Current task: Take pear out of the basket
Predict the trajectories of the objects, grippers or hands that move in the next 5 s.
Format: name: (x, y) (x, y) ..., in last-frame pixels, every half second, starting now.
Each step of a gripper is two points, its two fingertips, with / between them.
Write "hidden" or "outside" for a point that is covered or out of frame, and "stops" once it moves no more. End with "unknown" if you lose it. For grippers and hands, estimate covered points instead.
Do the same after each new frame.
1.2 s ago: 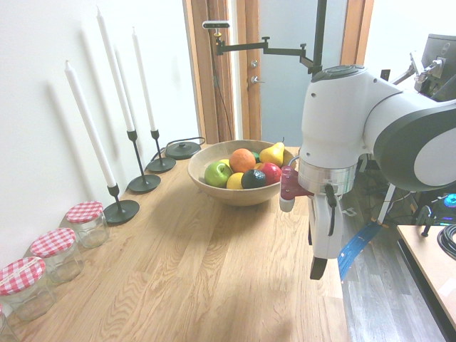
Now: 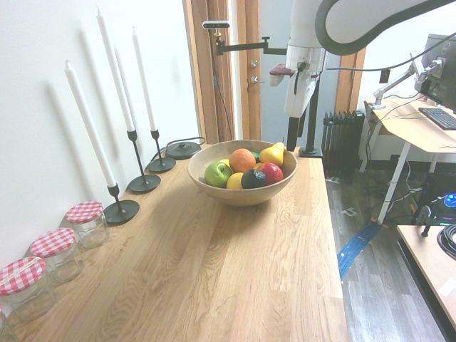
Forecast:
yellow pear: (272, 155) (272, 155) (273, 155) (274, 156) (276, 158) (279, 160) (277, 152) (264, 124) (229, 133) (200, 199) (177, 244)
gripper: (297, 132)/(290, 145) (282, 134)/(274, 144) (270, 142)/(261, 152) (272, 150)/(264, 159) (274, 155)/(267, 165) (277, 160)/(270, 169) (276, 156)/(270, 164) (263, 119)/(258, 126) (225, 125)/(219, 137) (197, 193)/(191, 215) (175, 234)/(166, 256)

